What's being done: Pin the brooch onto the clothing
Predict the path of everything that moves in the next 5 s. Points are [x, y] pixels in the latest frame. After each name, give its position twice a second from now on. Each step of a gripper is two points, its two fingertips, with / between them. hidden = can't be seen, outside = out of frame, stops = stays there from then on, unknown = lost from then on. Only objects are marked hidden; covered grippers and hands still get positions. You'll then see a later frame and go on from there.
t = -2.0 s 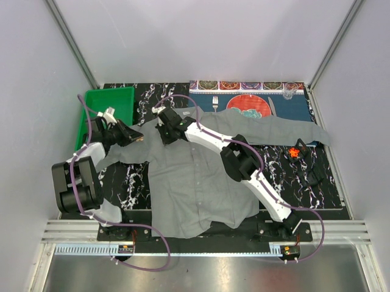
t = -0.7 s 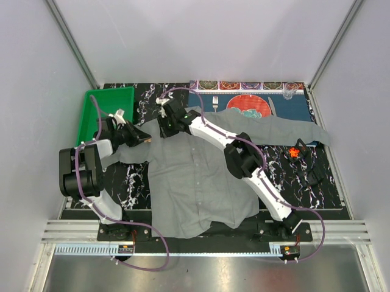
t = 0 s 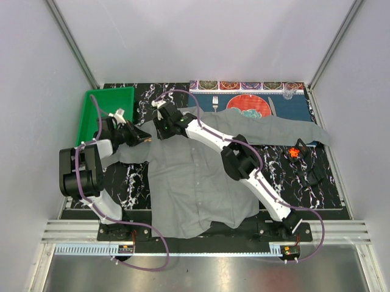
orange leaf-shaped brooch: [147, 141] [147, 141] [148, 141] [153, 139] [155, 135] [154, 140] [153, 138] [154, 138] [155, 139] stops
robot's left gripper: [150, 136]/[150, 136] [149, 137]/[149, 136] [149, 137]/[149, 136] [155, 136]/[156, 135] [157, 131]/[157, 130] [156, 136]/[156, 136] [154, 133]/[155, 133] [157, 134]/[157, 134] stops
robot's right gripper: [159, 137]/[163, 135] [160, 139]/[164, 137] [163, 137]/[163, 137] [163, 133]/[163, 133] stops

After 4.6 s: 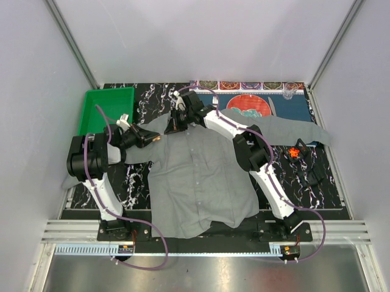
orange leaf-shaped brooch: [156, 139] [157, 139] [159, 140] [160, 141] [161, 140] [159, 140] [161, 141] [161, 141] [161, 142] [163, 143] [165, 142]
robot's left gripper: [158, 134]/[159, 134] [159, 135]/[160, 134] [161, 136]/[162, 135] [164, 136]/[164, 136] [164, 138]/[165, 136] [158, 138]/[161, 134] [163, 137]/[163, 137] [162, 139]/[165, 136] [160, 142]/[164, 137] [162, 141]/[167, 135] [164, 140]/[168, 136]

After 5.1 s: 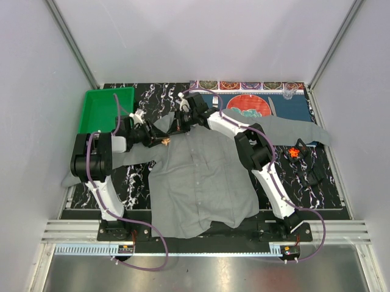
robot's right gripper: [168, 134]/[168, 134] [168, 135]/[168, 135] [169, 135]/[169, 135] [169, 136]/[169, 136] [170, 135]/[170, 135] [170, 131]/[174, 132] [179, 133]/[182, 133] [178, 134]/[181, 136] [177, 136]/[181, 137] [174, 139]/[176, 140] [174, 139]/[174, 139]

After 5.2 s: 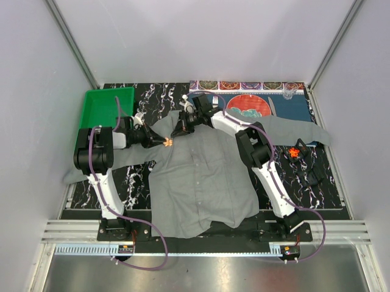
robot's right gripper: [171, 137]/[171, 137] [173, 136]/[174, 136] [180, 134]/[180, 134] [176, 139]/[177, 139] [172, 138]/[173, 139] [173, 137]/[176, 138] [175, 138]/[178, 139] [174, 139]/[176, 140] [173, 141]/[173, 141] [171, 140]/[171, 140] [168, 141]/[168, 141]

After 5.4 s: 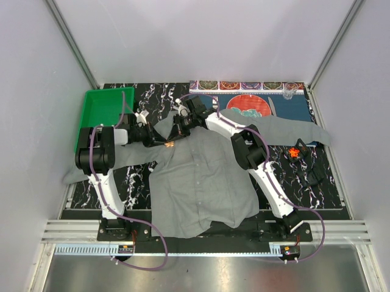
robot's right gripper: [168, 141]/[168, 141] [167, 140]/[170, 141] [186, 127]/[187, 127] [189, 136]/[190, 136] [188, 140]/[189, 140] [185, 140]/[186, 140] stops

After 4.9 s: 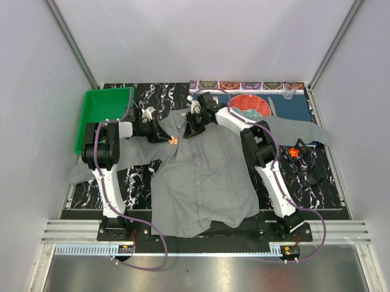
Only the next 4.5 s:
robot's right gripper: [185, 138]/[186, 137] [180, 139]/[181, 138] [175, 139]/[176, 139] [185, 133]/[186, 133] [191, 140]/[191, 140] [187, 138]/[187, 138] [182, 141]/[182, 141] stops

